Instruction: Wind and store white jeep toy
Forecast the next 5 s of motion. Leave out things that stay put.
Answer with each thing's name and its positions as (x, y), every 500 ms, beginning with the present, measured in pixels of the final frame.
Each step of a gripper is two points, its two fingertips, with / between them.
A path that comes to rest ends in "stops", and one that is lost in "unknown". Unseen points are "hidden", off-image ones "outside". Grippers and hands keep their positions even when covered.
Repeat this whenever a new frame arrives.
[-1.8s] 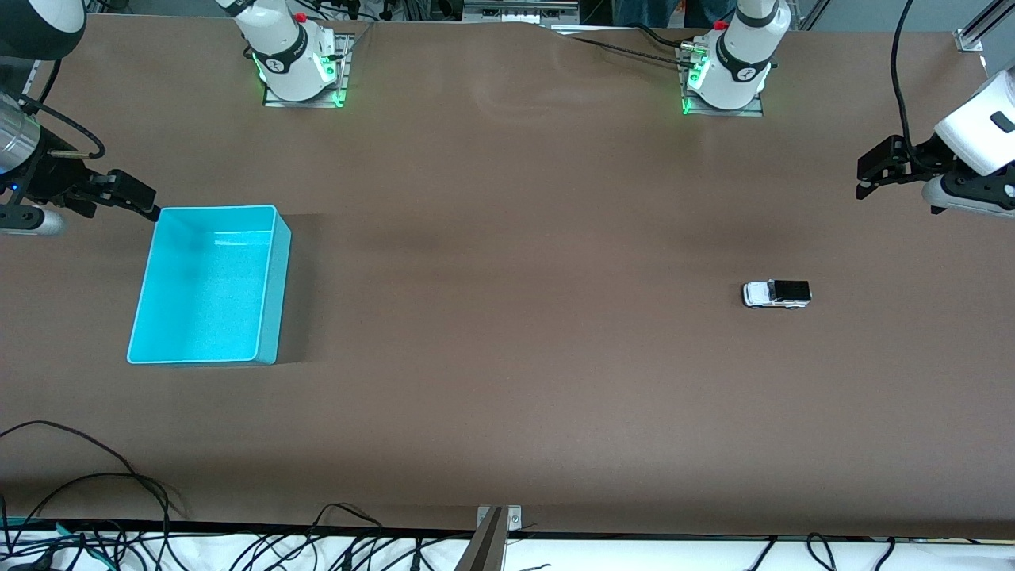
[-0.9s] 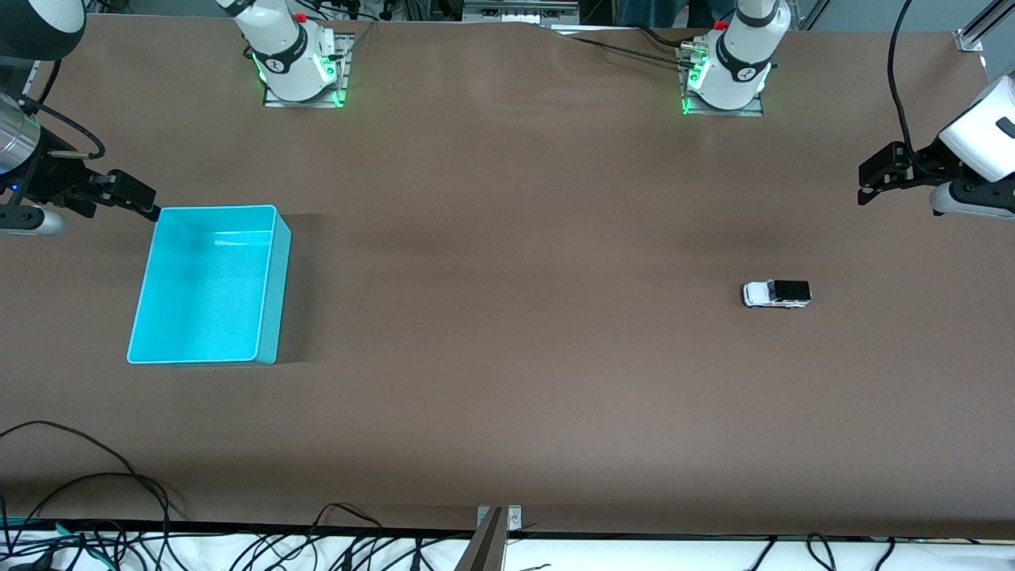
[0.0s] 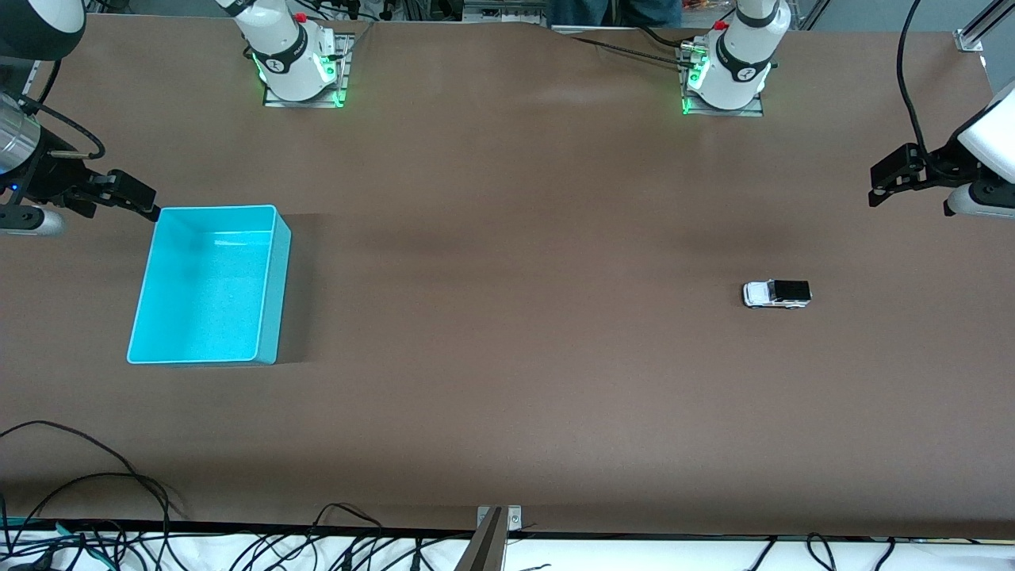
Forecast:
robot's left gripper: (874, 200)/(942, 208) (878, 200)/(946, 208) (879, 202)/(947, 210) (877, 203)/(944, 211) (868, 210)/(933, 219) (839, 216)/(895, 244) (816, 251)/(854, 293) (798, 260)/(818, 303) (790, 267)/(798, 309) (788, 272)/(790, 313) (784, 274)/(784, 314)

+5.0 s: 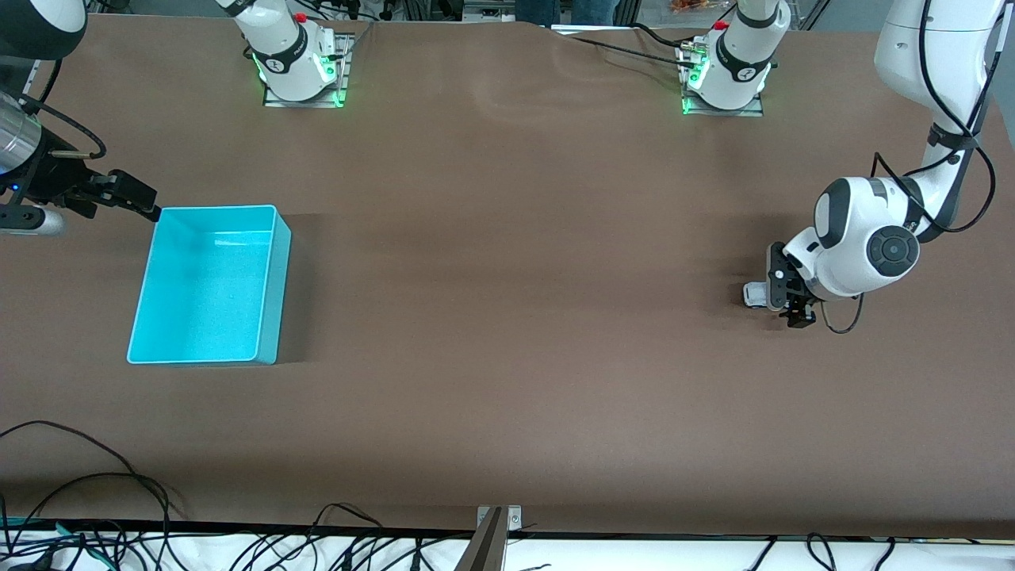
white jeep toy: (777, 293) (777, 293) (777, 293) (780, 293) (798, 295) (837, 295) (877, 292) (901, 291) stops
robot's left gripper: (784, 274)/(784, 314) (782, 282)/(780, 305) (782, 283)/(780, 305) (784, 283)/(782, 305) (803, 283)/(803, 305) (843, 283)/(843, 305) (882, 281)/(883, 302) (909, 280)/(910, 301) (920, 267)/(919, 307) (937, 260)/(938, 303) (949, 255)/(948, 297)

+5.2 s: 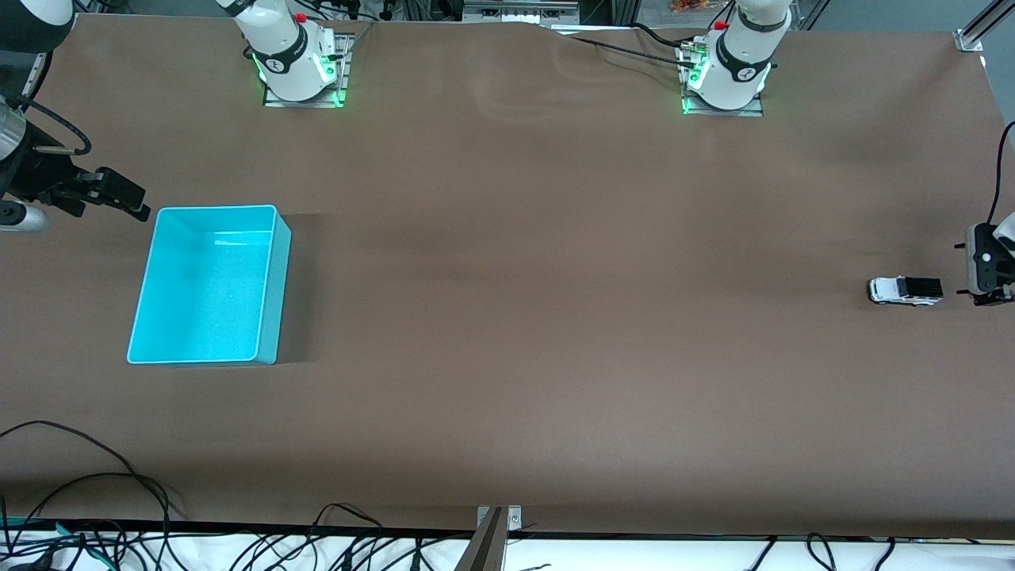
white jeep toy: (906, 290) (906, 290) (876, 288) (799, 285) (682, 279) (536, 273) (376, 270) (314, 268) stops
robot's left gripper: (959, 250)/(961, 291) (942, 245)/(944, 284) (935, 254)/(935, 294) (935, 260)/(937, 301) (923, 262)/(931, 306) (878, 264)/(898, 306) (850, 250)/(877, 287) (837, 242)/(874, 274) (824, 240)/(875, 264) (856, 222)/(914, 240) (845, 198)/(905, 214)
robot's right gripper: (85, 211)/(144, 215) (85, 211)/(144, 215) (85, 211)/(144, 215) (85, 211)/(144, 215) (85, 211)/(144, 215) (85, 211)/(144, 215) (87, 209)/(145, 212) (91, 211)/(150, 214) (132, 235)/(186, 215) (198, 259)/(231, 217) (268, 269)/(284, 225)

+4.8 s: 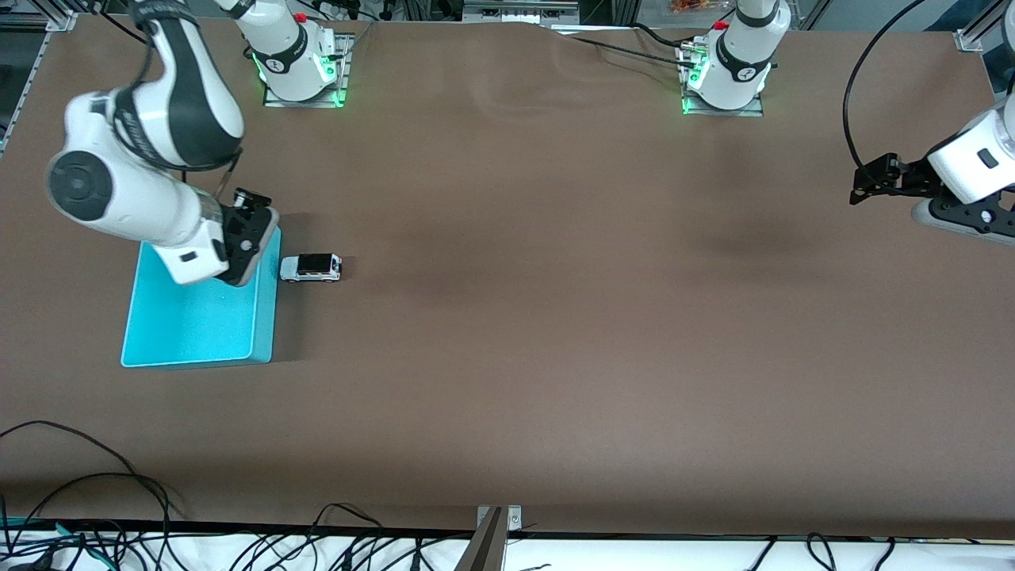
white jeep toy: (311, 268) (311, 268) (311, 268) (311, 268) (309, 275) (277, 277) (217, 272) (197, 266) (213, 262) stops
robot's left gripper: (854, 198)/(913, 213) (844, 194)/(904, 209) (845, 182)/(907, 191) (846, 193)/(908, 201) (853, 223)/(916, 230) (864, 228)/(930, 235) stops
robot's right gripper: (248, 265)/(270, 221) (288, 270)/(299, 229) (309, 279)/(316, 240) (314, 277)/(318, 255) (316, 281)/(319, 261) (285, 287)/(288, 264) (208, 284)/(211, 260) (202, 277)/(203, 255) (217, 270)/(218, 250) (215, 275)/(216, 247) (194, 291)/(199, 248)

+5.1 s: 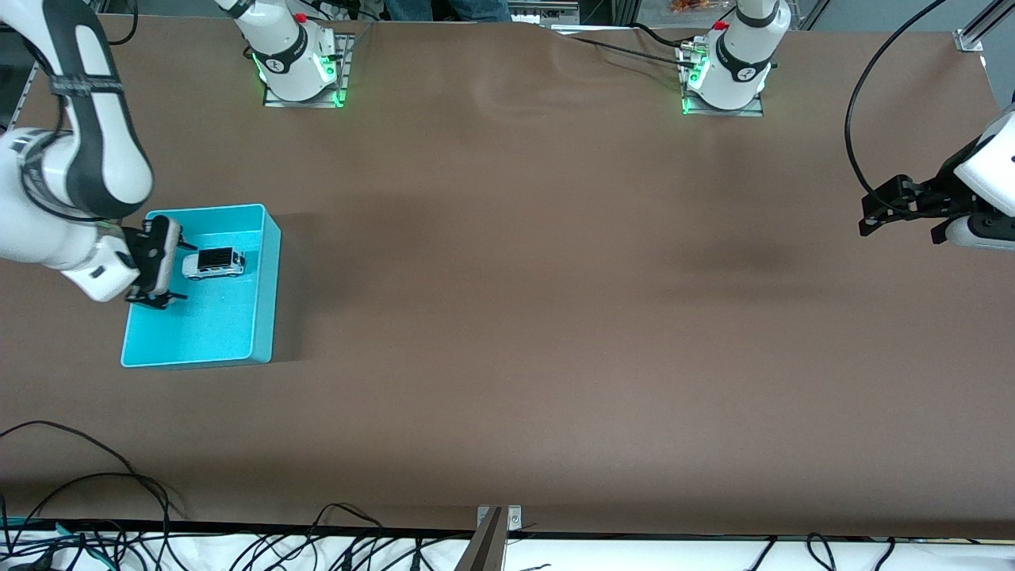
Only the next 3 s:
robot's left gripper: (864, 229)/(930, 236) (864, 229)/(929, 236) (865, 229)/(931, 236) (874, 232)/(939, 238) (882, 245)/(946, 249) (876, 210)/(940, 215) (873, 205)/(937, 210)
robot's right gripper: (182, 295)/(191, 251) (132, 289)/(168, 248) (104, 264)/(157, 243) (84, 239)/(142, 234) (88, 200)/(146, 204) (92, 182)/(150, 186) (91, 194)/(149, 198)

